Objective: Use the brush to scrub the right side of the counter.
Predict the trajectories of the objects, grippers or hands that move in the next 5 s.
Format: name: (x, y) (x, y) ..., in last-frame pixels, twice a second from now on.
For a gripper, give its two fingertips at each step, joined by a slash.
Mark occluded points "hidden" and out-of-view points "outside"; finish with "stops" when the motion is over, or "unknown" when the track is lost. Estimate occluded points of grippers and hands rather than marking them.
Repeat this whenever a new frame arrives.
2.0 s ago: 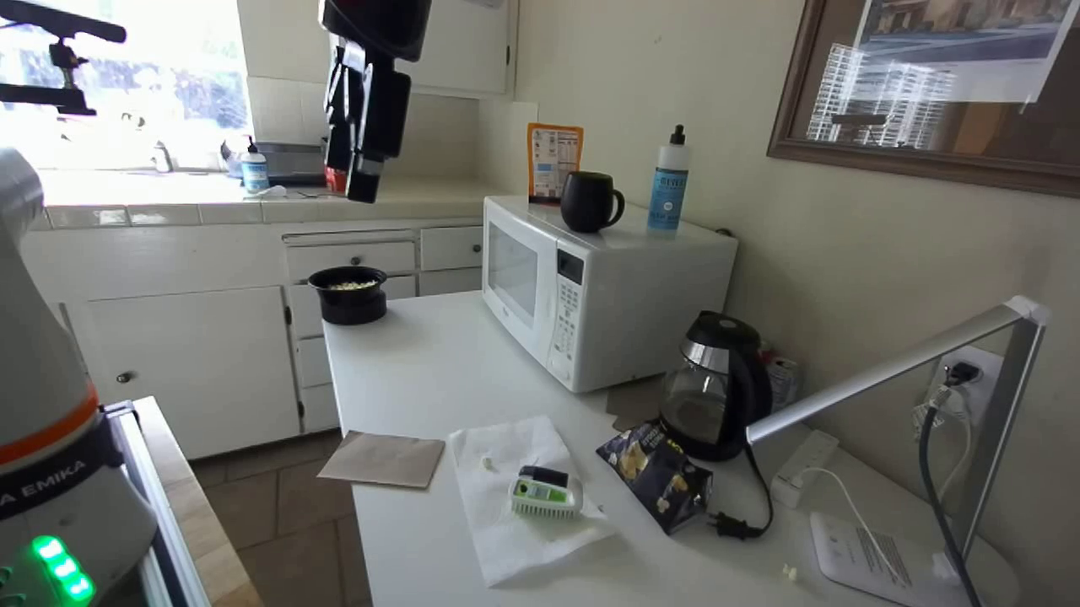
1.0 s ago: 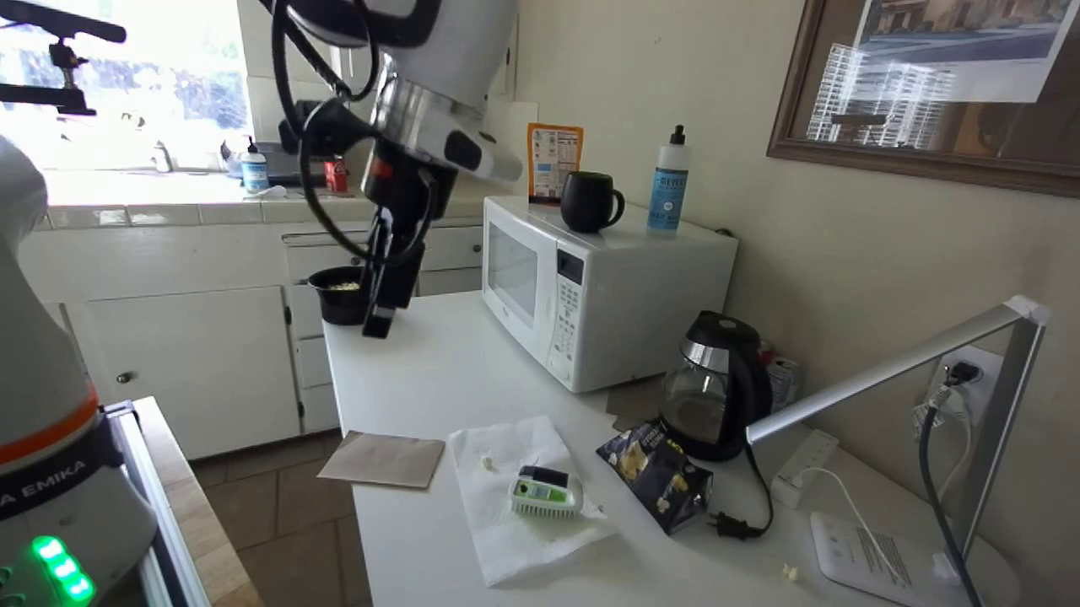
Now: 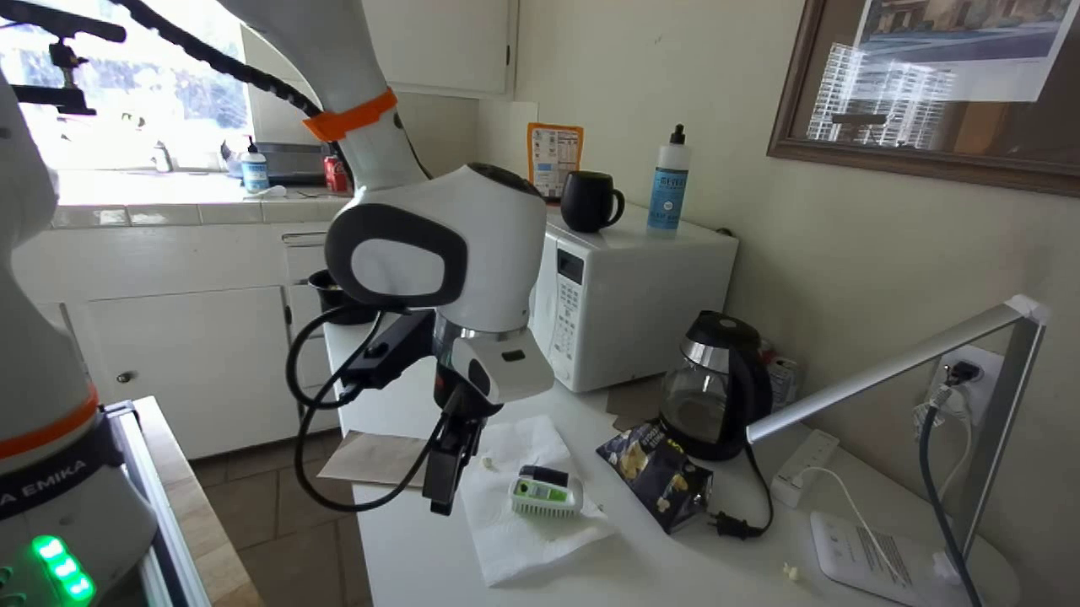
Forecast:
gripper: (444, 509)/(467, 454) (453, 515)/(477, 463) (473, 500)/(501, 452) (516, 502)/(538, 456) (552, 517)/(566, 468) (571, 517)/(581, 469) (577, 510)/(583, 476) (581, 505)/(585, 478) (578, 497)/(581, 466) (572, 490)/(574, 476) (572, 490)/(573, 477)

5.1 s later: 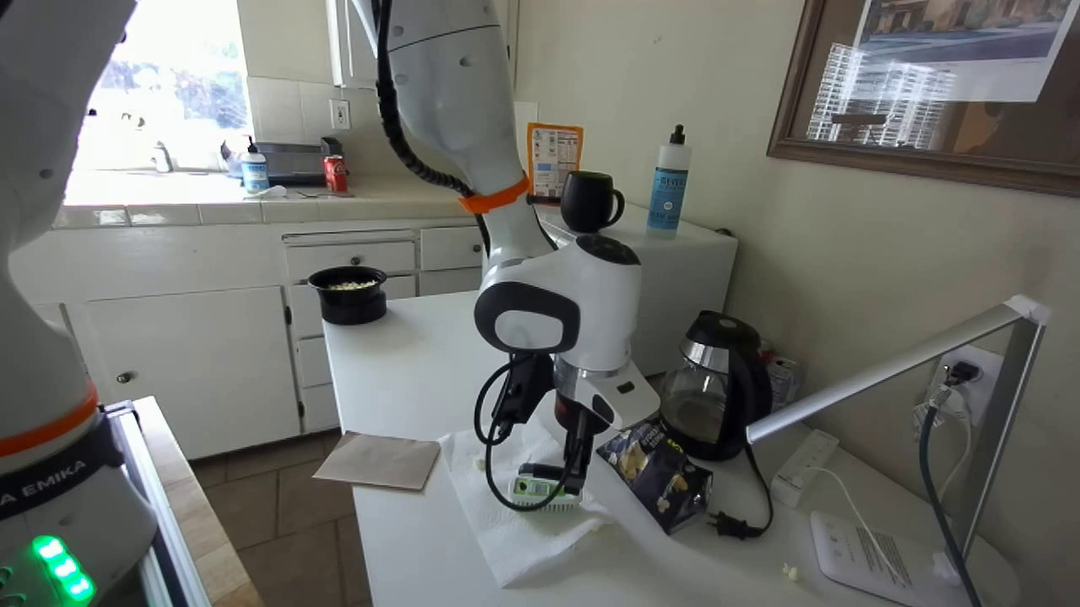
green and white scrub brush: (545, 489) (560, 490) (575, 492) (607, 512) (598, 500) (602, 487) (609, 543) hidden hidden hidden hidden
white paper towel: (525, 497) (541, 502) (558, 506) (591, 527) (579, 536) stops
small popcorn piece: (481, 465) (497, 468) (512, 471) (543, 491) (533, 496) (530, 497) (530, 497) (530, 497) hidden hidden hidden
gripper: (572, 490)/(573, 477) (565, 497)/(566, 484) (583, 494)/(584, 481) (631, 521)/(632, 506) (623, 525)/(625, 510) (629, 502)/(632, 487) (632, 561)/(636, 545) outside outside outside outside

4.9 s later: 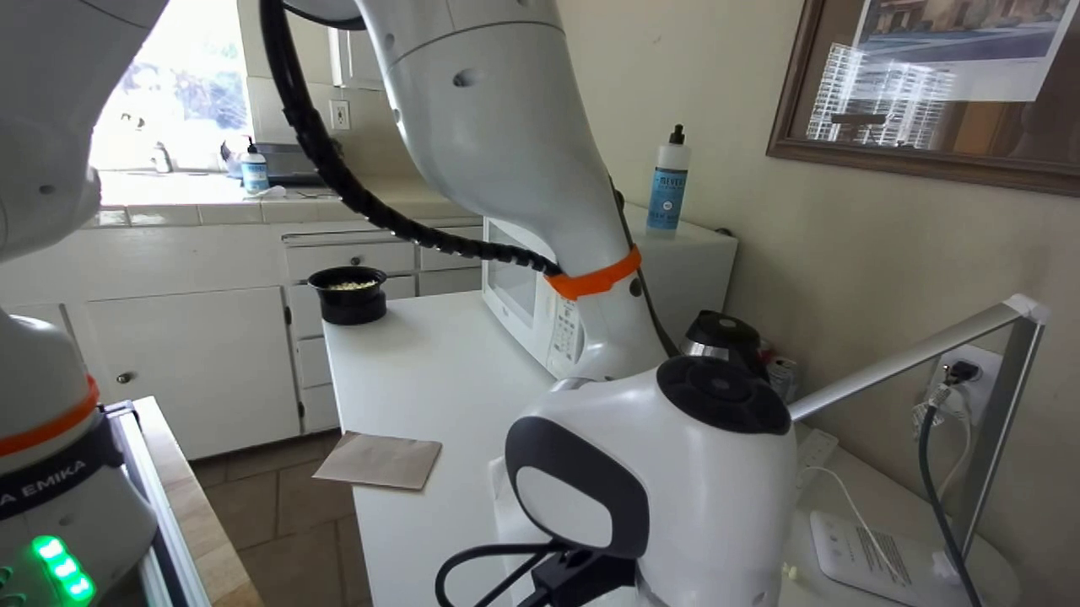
white paper towel: (575, 538) (575, 538) (575, 538) (575, 538) (575, 538) (575, 538) (575, 538) (573, 532) (566, 516) (559, 499) (555, 490)
small popcorn piece: hidden (530, 497) hidden hidden hidden hidden hidden hidden hidden hidden (510, 460)
gripper: outside outside outside outside outside outside outside outside outside (658, 579)/(669, 564) (657, 532)/(666, 518)

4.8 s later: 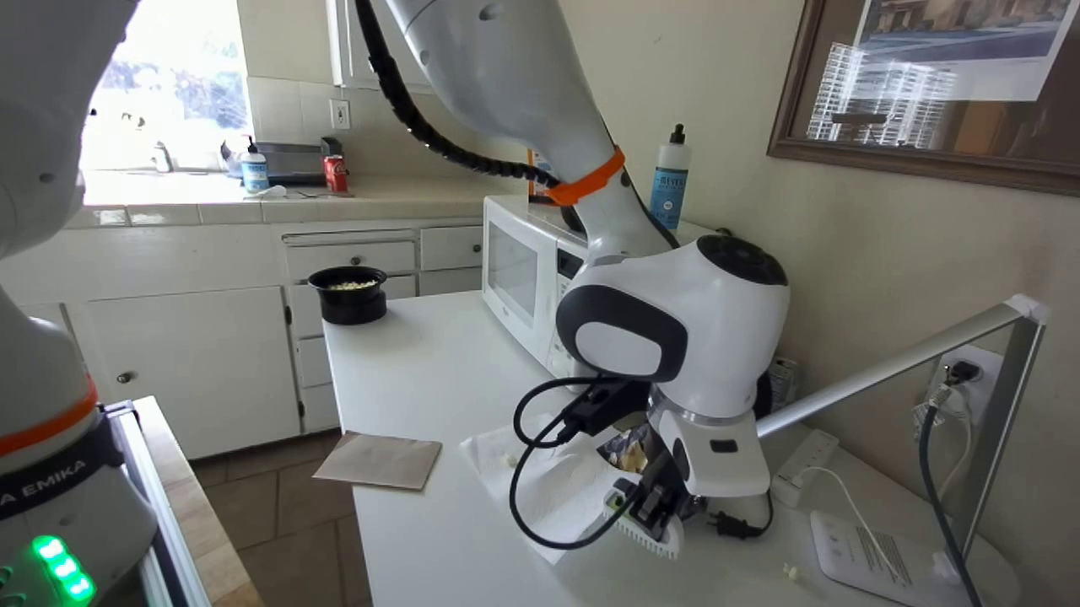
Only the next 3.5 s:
green and white scrub brush: (646, 518) (649, 508) (609, 477) (574, 463) (568, 477) stops
gripper: (653, 536)/(662, 522) (674, 535)/(683, 521) (613, 477)/(618, 464) (589, 477)/(593, 464) (576, 493)/(580, 480) (564, 493)/(577, 454) (569, 434)/(570, 381) (571, 402)/(559, 347)

